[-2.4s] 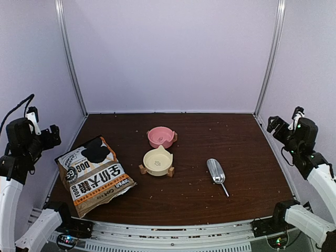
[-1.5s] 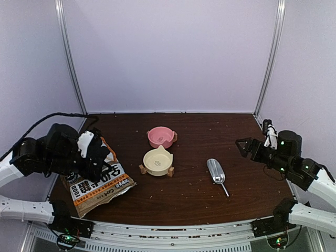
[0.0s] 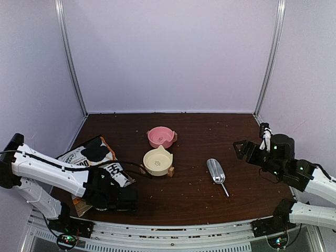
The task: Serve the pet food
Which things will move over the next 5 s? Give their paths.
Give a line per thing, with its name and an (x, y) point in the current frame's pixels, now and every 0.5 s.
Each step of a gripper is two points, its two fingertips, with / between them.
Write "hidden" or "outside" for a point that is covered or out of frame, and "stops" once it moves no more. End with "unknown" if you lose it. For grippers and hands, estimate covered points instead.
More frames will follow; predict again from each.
brown and white pet food bag: (94, 176) (98, 166) (103, 159) (118, 162) (132, 165) (131, 163) stops
cream pet bowl: (158, 162) (158, 162) (158, 162) (162, 161) (167, 160) stops
robot's left gripper: (107, 194)/(107, 194) (108, 161)/(108, 161) (106, 138)/(106, 138) (129, 133)/(129, 133) (152, 128)/(153, 128) (135, 126)/(135, 126) (113, 116)/(120, 113) (113, 128)/(117, 126) (113, 117)/(117, 114) (119, 119)/(122, 116) (122, 121)/(124, 118)
robot's right gripper: (234, 144)/(250, 149) (220, 139)/(238, 141) (192, 144)/(213, 143) (199, 140)/(220, 139) (201, 141)/(223, 140) (191, 139)/(213, 138) (165, 140)/(189, 138) (148, 131)/(168, 132) (147, 136)/(165, 136) stops

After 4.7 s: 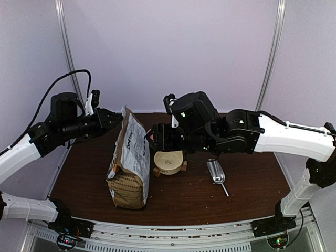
brown and white pet food bag: (129, 162) (130, 164) (130, 166) (131, 169) (132, 171) stops
robot's left gripper: (120, 121)/(123, 118) (124, 120)/(125, 119) (125, 120)/(125, 120) (131, 127)/(131, 127) (133, 129)/(134, 129) (133, 129)/(133, 129) (133, 129)/(133, 129) (133, 129)/(133, 129) (132, 129)/(132, 129) (130, 130)/(130, 130) (126, 125)/(126, 125)
robot's right gripper: (147, 137)/(165, 136) (148, 136)/(165, 136) (149, 137)/(166, 136) (147, 131)/(163, 130) (133, 131)/(145, 129) (129, 135)/(139, 133) (132, 135)/(141, 134) (133, 135)/(134, 135) (134, 136)/(134, 136) (135, 136)/(135, 136) (139, 137)/(140, 136)

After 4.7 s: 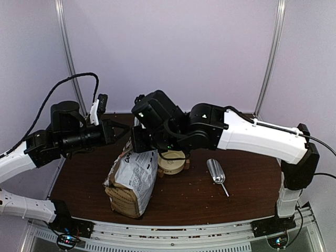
robot's left gripper: (129, 128)/(129, 128) (127, 126)/(130, 125) (132, 130)/(138, 128) (133, 133)/(138, 131) (139, 132)/(140, 132) (138, 131)/(138, 131) (136, 131)/(136, 131) (135, 132)/(135, 132) (135, 132)/(135, 132) (129, 129)/(129, 129) (129, 129)/(136, 127)
robot's right gripper: (137, 136)/(138, 136) (139, 137)/(140, 137) (138, 139)/(138, 139) (137, 139)/(138, 139) (138, 141)/(139, 141) (140, 139)/(140, 139) (140, 139)/(140, 139) (141, 139)/(141, 139) stops

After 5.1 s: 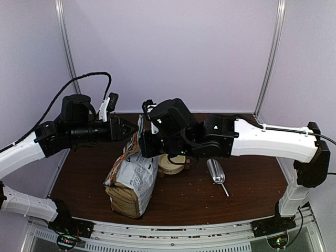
robot's left gripper: (131, 130)/(138, 128) (135, 132)/(141, 131) (140, 133)/(140, 133) (136, 134)/(136, 134) (126, 129)/(126, 129) (118, 121)/(129, 120) (121, 136)/(136, 135) (121, 142)/(135, 140) (123, 139)/(124, 138) (116, 132)/(116, 132) (115, 132)/(117, 132)
robot's right gripper: (141, 140)/(142, 140) (141, 141)/(142, 141) (141, 141)/(141, 141) (143, 142)/(143, 142) (149, 142)/(149, 142) (152, 132)/(157, 131) (140, 139)/(157, 136) (135, 135)/(153, 132) (145, 140)/(146, 140) (156, 134)/(156, 134) (170, 129)/(171, 129)

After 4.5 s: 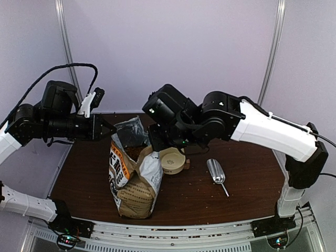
metal scoop: (217, 174) (217, 174) (217, 174) (217, 174) (217, 174) (217, 174) (218, 159) (193, 145) (164, 159) stops
robot's left gripper: (115, 131)/(116, 131) (114, 132)/(117, 132) (90, 132)/(106, 132) (82, 151)/(98, 150) (80, 148)/(96, 149) (80, 147)/(96, 148) (83, 146)/(95, 147) (103, 132)/(112, 134) (134, 130)/(145, 131) (142, 136)/(148, 136) (144, 144)/(149, 144)
robot's right gripper: (158, 133)/(158, 133) (170, 130)/(170, 129) (190, 138)/(211, 132) (220, 181)/(237, 178) (218, 188)/(225, 186) (219, 188)/(221, 188) (219, 177)/(221, 176) (197, 164)/(199, 162) (179, 175)/(181, 172) stops

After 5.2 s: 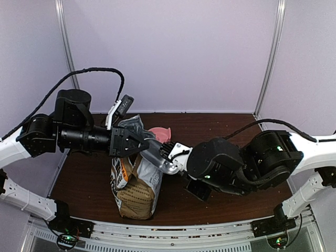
brown and white pet food bag: (136, 169) (136, 169) (136, 169) (136, 169) (136, 169) (136, 169) (136, 169) (136, 169) (136, 169) (136, 169) (143, 173)
metal scoop: (163, 159) (165, 163) (165, 153) (165, 144) (166, 144) (166, 144) (166, 143) (168, 143) (165, 130) (148, 133) hidden
robot's left gripper: (146, 146)/(148, 146) (148, 155)/(148, 155) (144, 147)/(144, 147) (141, 140)/(141, 140) (142, 139)/(142, 139) (144, 139)/(144, 139) (144, 138)/(144, 138) (143, 140)/(144, 139) (101, 114)/(116, 108) (113, 133)/(126, 133) (138, 139)/(138, 139)
robot's right gripper: (180, 173)/(182, 170) (182, 174)/(184, 171) (185, 170)/(204, 147) (199, 146)/(210, 140) (185, 147)/(189, 145) (182, 145)/(184, 144) (182, 146)/(184, 145) (184, 145)/(185, 145) (182, 131)/(184, 130) (154, 130)/(157, 129) (154, 142)/(157, 140)

